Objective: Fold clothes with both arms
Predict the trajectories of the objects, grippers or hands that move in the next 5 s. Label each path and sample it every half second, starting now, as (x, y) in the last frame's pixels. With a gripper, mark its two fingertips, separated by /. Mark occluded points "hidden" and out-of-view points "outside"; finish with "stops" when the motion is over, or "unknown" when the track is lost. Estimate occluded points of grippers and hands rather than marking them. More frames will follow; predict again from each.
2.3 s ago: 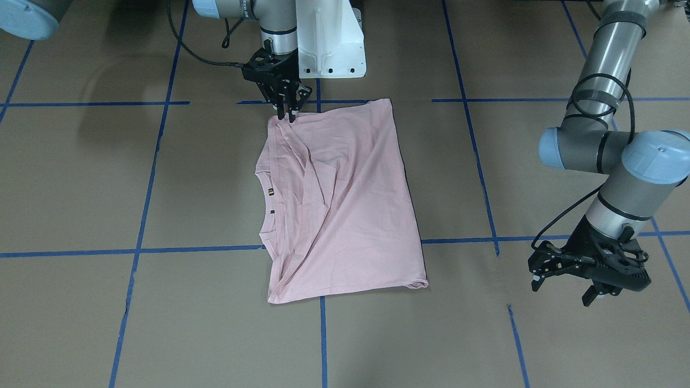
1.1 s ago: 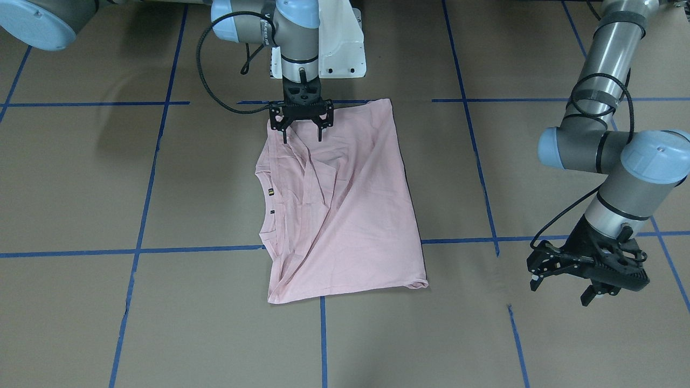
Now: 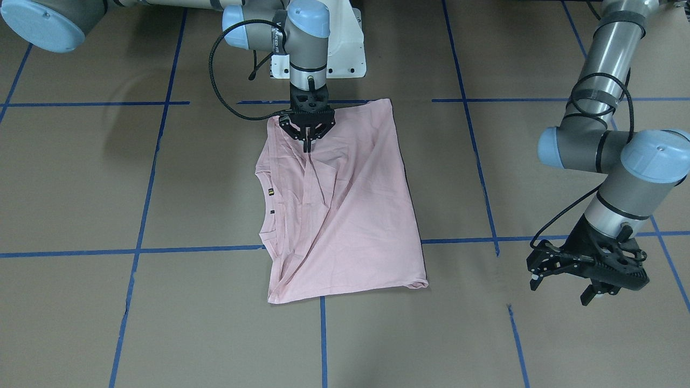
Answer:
robot's left gripper: (581, 302)/(534, 288) (581, 302)/(534, 288) (580, 302)/(533, 288) (580, 302)/(533, 288) (581, 301)/(534, 287) (582, 299)/(535, 285) (582, 299)/(535, 285) (582, 299)/(535, 285) (560, 274)/(517, 260) (488, 197)/(452, 188) (426, 147)/(396, 144)
robot's right gripper: (309, 151)/(304, 152) (306, 154)/(304, 154) (312, 155)/(301, 155) (311, 157)/(302, 158) (306, 162)/(306, 162) (282, 165)/(282, 165) (268, 166)/(268, 166) (267, 165)/(265, 165) (273, 139)/(244, 140) (273, 122)/(235, 124) (273, 122)/(236, 124)

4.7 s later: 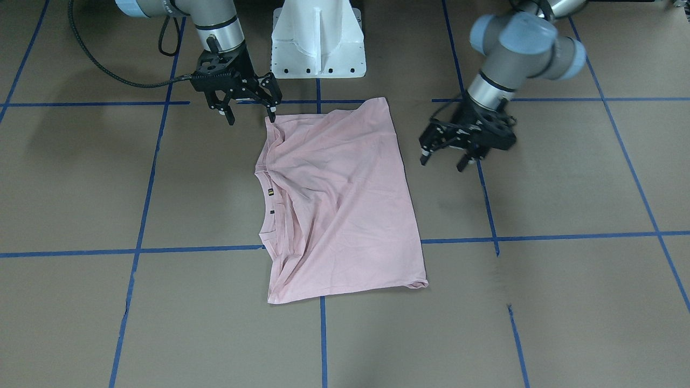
robot's left gripper: (459, 173)/(425, 166) (413, 136)/(385, 135) (398, 113)/(373, 113) (392, 110)/(373, 111) (389, 109)/(370, 109) (386, 107)/(369, 108) (381, 108)/(374, 108) stops
robot's right gripper: (272, 122)/(235, 124) (273, 123)/(236, 124) (273, 123)/(236, 124) (273, 123)/(236, 124) (273, 123)/(236, 124) (273, 123)/(236, 124) (274, 123)/(237, 124) (274, 126)/(239, 126) (281, 132)/(258, 128) (290, 133)/(268, 126) (295, 133)/(274, 125)

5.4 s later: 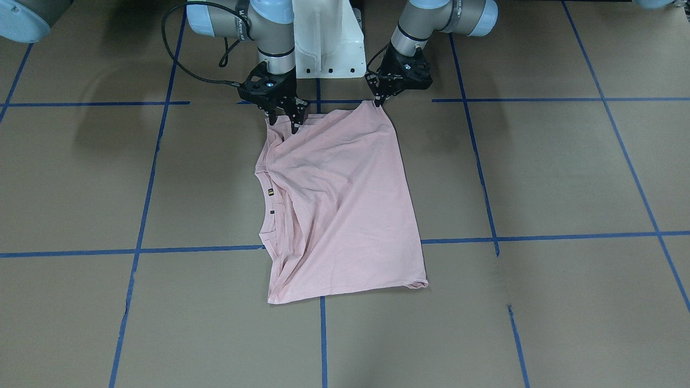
pink shirt: (341, 203) (341, 203) (341, 203) (339, 188) (336, 167) (333, 147) (334, 152) (335, 160) (336, 166) stops
robot's left gripper: (377, 106)/(377, 106) (377, 106)/(377, 106) (377, 106)/(377, 106) (377, 106)/(377, 106) (375, 97)/(374, 97) (378, 38)/(378, 38) (379, 35)/(379, 35) (387, 79)/(386, 79) (412, 144)/(411, 144) (480, 209)/(446, 203) (503, 201)/(459, 191)
robot's right gripper: (294, 132)/(274, 125) (293, 135)/(273, 127) (294, 135)/(277, 128) (289, 132)/(288, 131) (290, 125)/(288, 125) (275, 80)/(273, 80) (271, 73)/(269, 73) (283, 122)/(281, 121) (302, 183)/(296, 180) (317, 249)/(284, 239) (274, 236)/(227, 231)

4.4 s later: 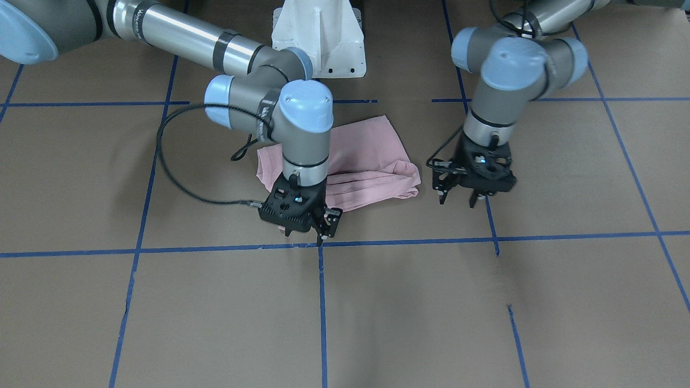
robot's left gripper: (470, 206)/(443, 202) (497, 205)/(453, 195) (591, 187)/(542, 171) outside outside outside outside outside outside stops
robot's right gripper: (318, 244)/(289, 235) (291, 244)/(246, 236) (145, 196)/(87, 199) outside outside outside outside stops

